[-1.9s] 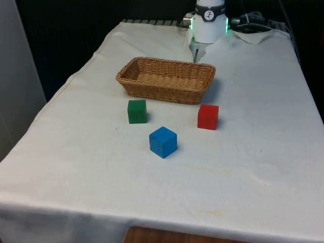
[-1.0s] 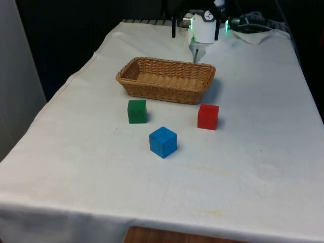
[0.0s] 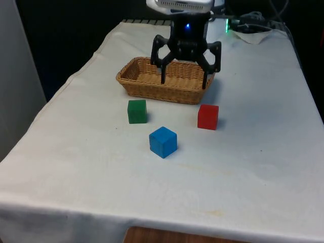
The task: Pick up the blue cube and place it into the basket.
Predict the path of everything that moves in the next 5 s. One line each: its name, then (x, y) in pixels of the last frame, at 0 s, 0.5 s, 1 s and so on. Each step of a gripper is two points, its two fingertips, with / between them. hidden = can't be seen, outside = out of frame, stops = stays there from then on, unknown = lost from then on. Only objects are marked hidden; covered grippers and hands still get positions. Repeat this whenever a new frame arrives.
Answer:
blue cube: (163, 142) (163, 142) (163, 142) (163, 142) (163, 142) (163, 142) (164, 143) (165, 134) (165, 116) (166, 95) (167, 77)
robot gripper: (163, 83)/(204, 89) (160, 96)/(199, 103) (161, 109)/(198, 119) (157, 120)/(192, 132) (150, 130)/(182, 143) (148, 136)/(177, 149) (149, 141)/(172, 151) (151, 133)/(171, 142) (151, 114)/(171, 123) (152, 94)/(172, 102) (152, 75)/(172, 83)

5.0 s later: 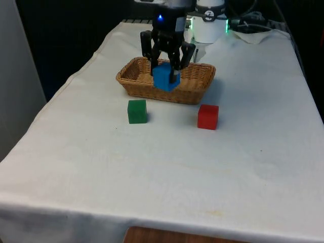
blue cube: (167, 77) (166, 62) (170, 49) (170, 48) (170, 47) (168, 55) (167, 68) (164, 77) stops
robot gripper: (152, 75)/(172, 83) (152, 61)/(171, 68) (157, 48)/(175, 54) (157, 47)/(175, 52) (158, 47)/(175, 51) (156, 55)/(172, 60) (156, 68)/(172, 73) (153, 76)/(168, 82) (151, 74)/(171, 81) (148, 71)/(172, 79) (144, 64)/(169, 72)

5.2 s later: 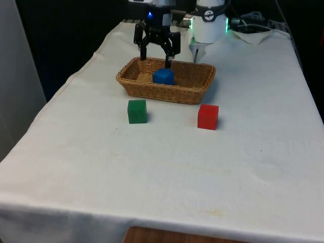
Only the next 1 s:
robot gripper: (143, 60)/(168, 68) (138, 51)/(163, 59) (132, 42)/(157, 49)

